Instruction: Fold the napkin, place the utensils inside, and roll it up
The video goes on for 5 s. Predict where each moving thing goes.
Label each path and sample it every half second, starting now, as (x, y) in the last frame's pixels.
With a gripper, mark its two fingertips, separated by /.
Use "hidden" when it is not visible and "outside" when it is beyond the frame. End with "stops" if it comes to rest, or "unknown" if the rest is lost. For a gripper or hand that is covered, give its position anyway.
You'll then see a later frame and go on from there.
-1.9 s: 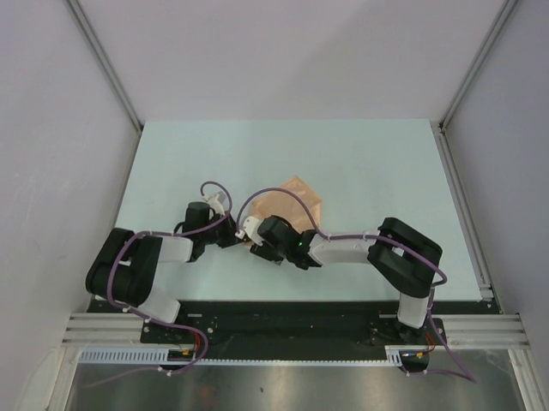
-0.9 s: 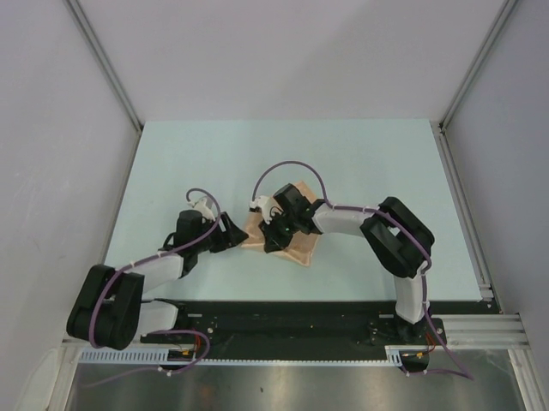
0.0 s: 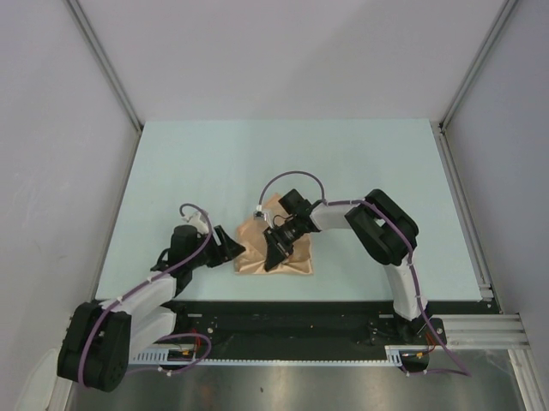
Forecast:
robot's left gripper: (230, 254)/(244, 248) (241, 263)/(247, 260) (243, 262)/(243, 262) (244, 261)/(244, 261) (244, 260)/(244, 260) (244, 260)/(244, 260) (226, 256)/(238, 251) (229, 259)/(242, 256) (231, 255)/(244, 252) (238, 252)/(245, 250) (244, 250)/(244, 250)
robot's right gripper: (266, 269)/(267, 269) (267, 269)/(267, 268) (266, 268)/(270, 264) (266, 276)/(273, 259) (265, 274)/(271, 255) (266, 269)/(267, 264) (263, 266)/(263, 266) (265, 264)/(265, 264) stops

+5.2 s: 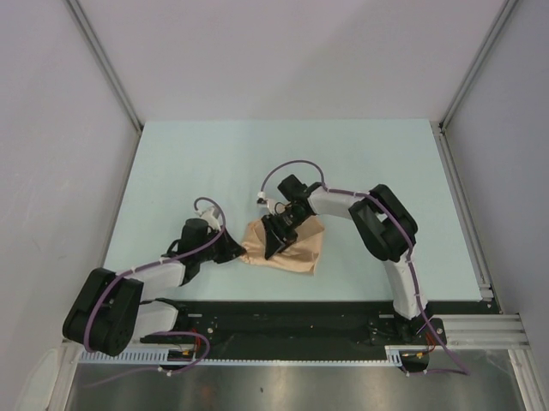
robot's left gripper: (244, 250)/(244, 250) (244, 249)/(244, 249) (245, 249)/(245, 249) (244, 248)/(246, 247) (227, 235)/(243, 231) (235, 248)/(250, 245) (241, 250)/(252, 247) (249, 248)/(250, 248) stops
robot's right gripper: (267, 257)/(272, 255) (264, 258)/(272, 246) (264, 266)/(270, 252) (268, 260)/(271, 253) (269, 261)/(270, 260) (271, 265)/(272, 264) (272, 264)/(273, 263) (272, 263)/(273, 263) (275, 245)/(281, 240) (296, 269)/(306, 260) (300, 274)/(310, 266)

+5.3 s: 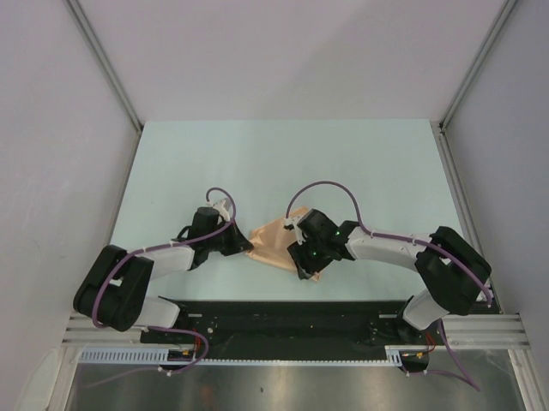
robot's left gripper: (251, 245)/(251, 245) (252, 244)/(252, 244) (253, 243)/(253, 243) (254, 242)/(254, 242) (254, 242)/(254, 242) (247, 238)/(255, 236) (240, 240)/(254, 238) (250, 236)/(261, 236) (259, 240)/(259, 240) stops
robot's right gripper: (300, 276)/(311, 269) (303, 278)/(304, 278) (303, 272)/(310, 271) (272, 264)/(283, 250) (270, 268)/(280, 251) (275, 261)/(277, 259) (276, 262)/(277, 261) (277, 261)/(279, 261) (277, 261)/(280, 261) (284, 255)/(295, 253) (275, 261)/(288, 245)

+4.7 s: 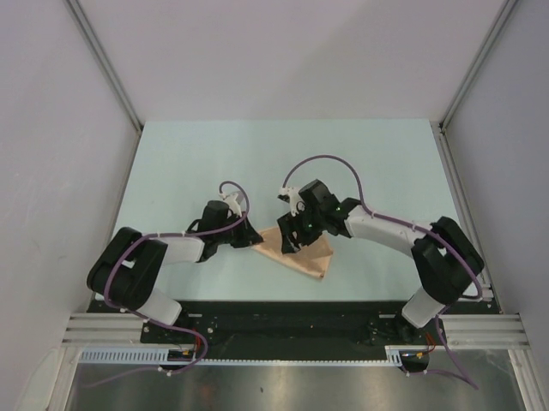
robot's left gripper: (262, 239)/(262, 239) (262, 238)/(262, 238) (262, 236)/(264, 236) (245, 220)/(261, 218) (249, 227)/(264, 227) (259, 232)/(264, 231) (263, 233)/(263, 233) (267, 230)/(267, 230) (268, 229)/(268, 229) (261, 226)/(272, 224) (252, 223)/(265, 221)
robot's right gripper: (283, 251)/(296, 242) (275, 267)/(287, 249) (281, 263)/(291, 248) (283, 256)/(290, 248) (282, 252)/(287, 249) (282, 252)/(287, 249) (287, 249)/(297, 245) (279, 253)/(292, 238) (282, 257)/(294, 241) (284, 251)/(288, 247) (283, 253)/(286, 251)

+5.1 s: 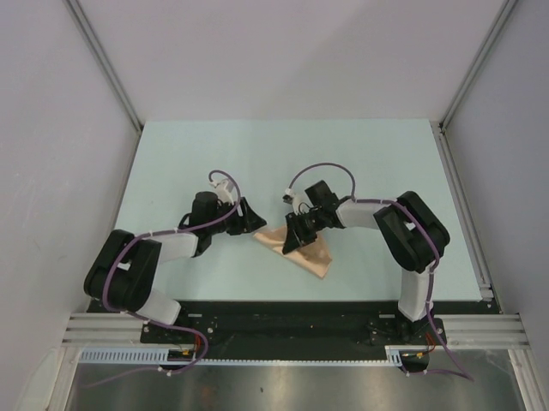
robot's left gripper: (252, 223)/(265, 222) (260, 230)/(268, 228) (267, 230)/(267, 230) (267, 230)/(267, 230) (267, 230)/(267, 230) (267, 230)/(268, 229) (261, 225)/(270, 223) (259, 226)/(269, 224) (260, 226)/(269, 224) (266, 233)/(272, 232) (271, 233)/(271, 233)
robot's right gripper: (284, 252)/(286, 251) (285, 251)/(287, 251) (287, 242)/(297, 240) (274, 246)/(285, 235) (277, 253)/(287, 241) (280, 253)/(290, 240) (286, 246)/(293, 238) (284, 246)/(287, 244) (285, 252)/(287, 251) (286, 251)/(288, 251) (284, 249)/(294, 245)

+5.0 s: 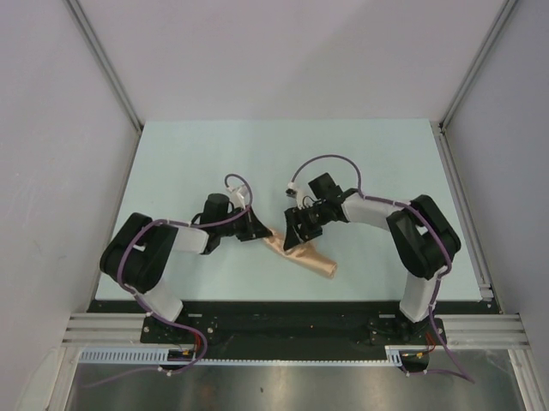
robot's right gripper: (284, 248)/(295, 244) (277, 254)/(291, 237) (284, 260)/(294, 245) (288, 257)/(291, 252) (286, 258)/(288, 256) (286, 257)/(289, 256) (288, 251)/(299, 245) (279, 262)/(293, 246) (287, 263)/(298, 246) (291, 256)/(297, 250) (292, 252)/(296, 250)

